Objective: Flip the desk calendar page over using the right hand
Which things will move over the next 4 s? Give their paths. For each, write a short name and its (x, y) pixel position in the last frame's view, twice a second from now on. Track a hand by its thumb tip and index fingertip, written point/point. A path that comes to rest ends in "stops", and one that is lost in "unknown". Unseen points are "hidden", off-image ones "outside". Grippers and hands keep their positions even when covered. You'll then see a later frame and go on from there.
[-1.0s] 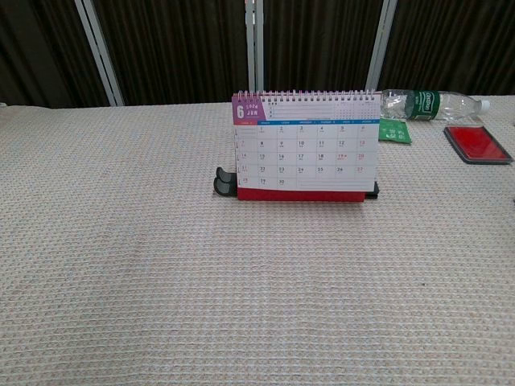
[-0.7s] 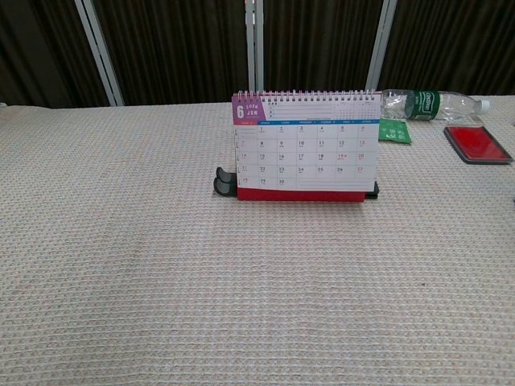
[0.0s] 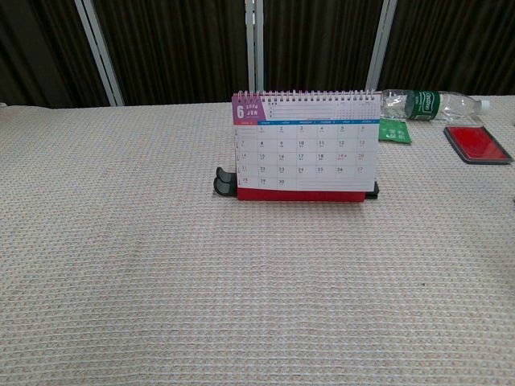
June calendar page: (306, 142) (306, 142) (306, 142) (306, 142) (304, 140) (299, 139) (288, 113) (283, 47) (296, 56)
five-fingered robot hand: outside (398, 175)/(418, 224) (341, 193)/(342, 224) (359, 182)/(359, 210) (360, 179)/(356, 206) (342, 178)/(335, 206) (313, 153)/(317, 180) (311, 79)/(323, 119) (320, 34)/(307, 72)

